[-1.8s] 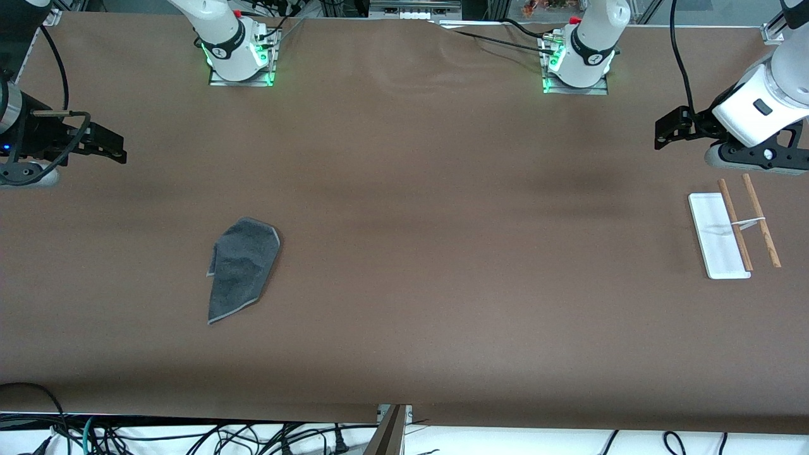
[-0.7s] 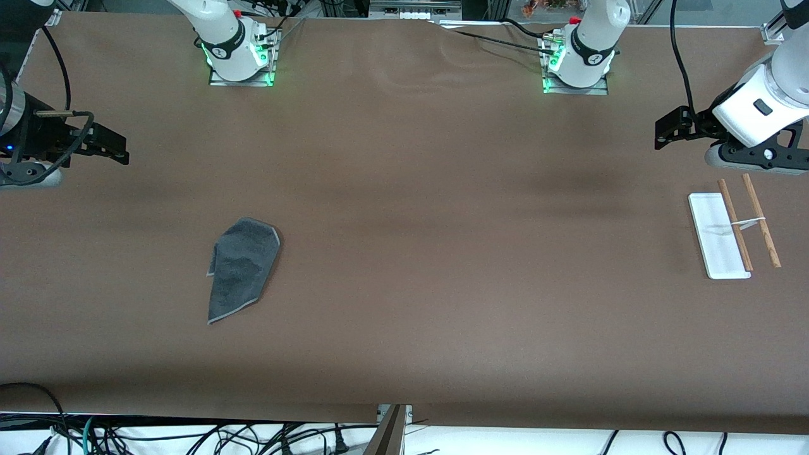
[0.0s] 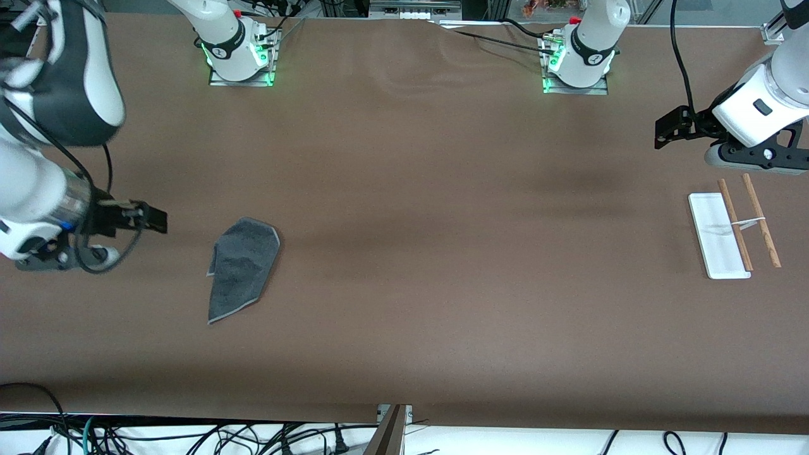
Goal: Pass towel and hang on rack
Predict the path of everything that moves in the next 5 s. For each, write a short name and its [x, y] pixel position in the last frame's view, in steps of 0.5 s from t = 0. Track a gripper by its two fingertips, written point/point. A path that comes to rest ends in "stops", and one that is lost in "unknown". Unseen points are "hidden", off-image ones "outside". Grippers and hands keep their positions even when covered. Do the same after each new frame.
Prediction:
grey and pink towel: [241, 268] [241, 268] [241, 268] [241, 268] [241, 268] [242, 267] [244, 262] [250, 270] [285, 279] [357, 236] [382, 225]
robot's left gripper: [658, 143]/[708, 149] [658, 143]/[708, 149] [657, 143]/[708, 148] [657, 142]/[708, 148] [657, 142]/[708, 148] [657, 142]/[707, 147] [657, 142]/[707, 147] [657, 142]/[707, 147] [657, 142]/[707, 147] [631, 141]/[676, 150] [574, 145]/[603, 168]
robot's right gripper: [116, 232]/[163, 229] [169, 288]/[209, 283] [187, 309]/[224, 302] [189, 319]/[225, 312] [196, 322]/[230, 315] [208, 321]/[226, 317] [215, 316]/[219, 315] [227, 300]/[228, 300] [271, 270]/[272, 270] [347, 226]/[348, 225] [403, 199]/[403, 198]

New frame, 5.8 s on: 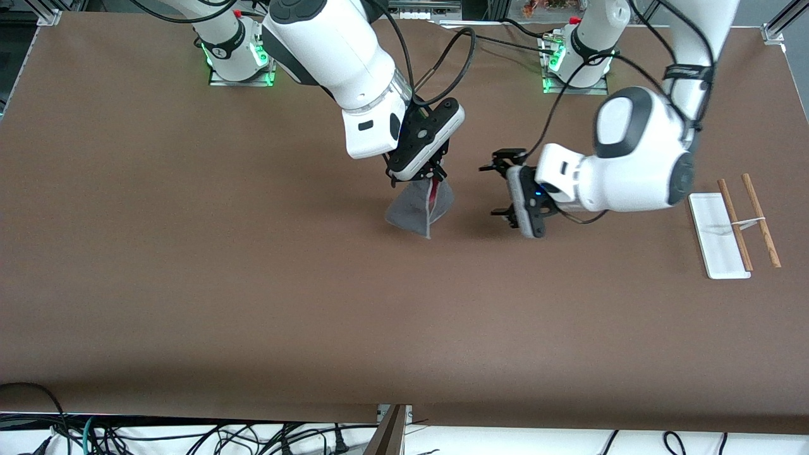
grey and pink towel: [421, 207] [420, 208] [417, 211] [427, 209] [455, 212] [561, 228] [667, 244] [735, 224] [751, 219] [745, 222] [742, 222]
robot's left gripper: [483, 169]/[494, 209] [441, 173]/[448, 207] [443, 190]/[444, 197] [446, 194]/[446, 195] [459, 194]/[460, 195] [569, 211]/[569, 212] [694, 219]/[695, 220] [764, 203]/[765, 203] [801, 200]/[801, 201] [787, 208]/[791, 213] [797, 199]/outside
robot's right gripper: [440, 178]/[440, 177] [441, 179]/[442, 178] [441, 179]/[442, 178] [438, 182]/[440, 179] [419, 197]/[445, 171] [339, 220]/[379, 191] [217, 231]/[266, 213] [81, 211]/[136, 206] [59, 178]/[115, 178] [56, 152]/[111, 151] [44, 152]/[99, 150]

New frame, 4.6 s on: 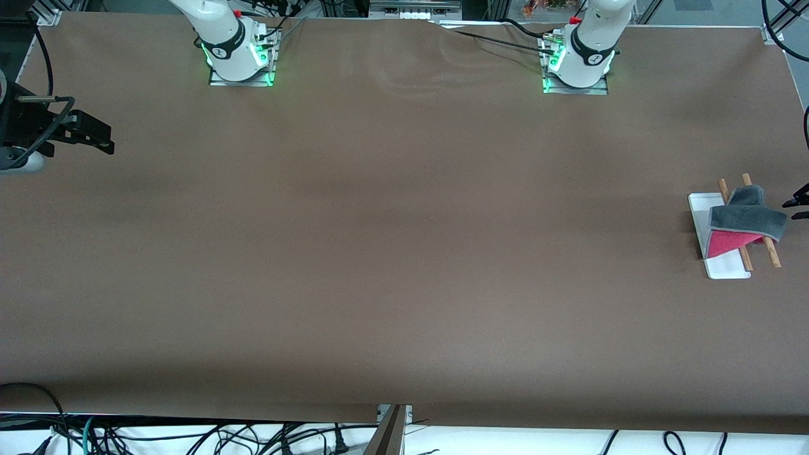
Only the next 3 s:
robot's left gripper: [786, 206]/[793, 215] [807, 199]/outside outside [737, 175]/[776, 205] [666, 160]/[714, 177] [665, 163]/[715, 170] [660, 159]/[710, 165]

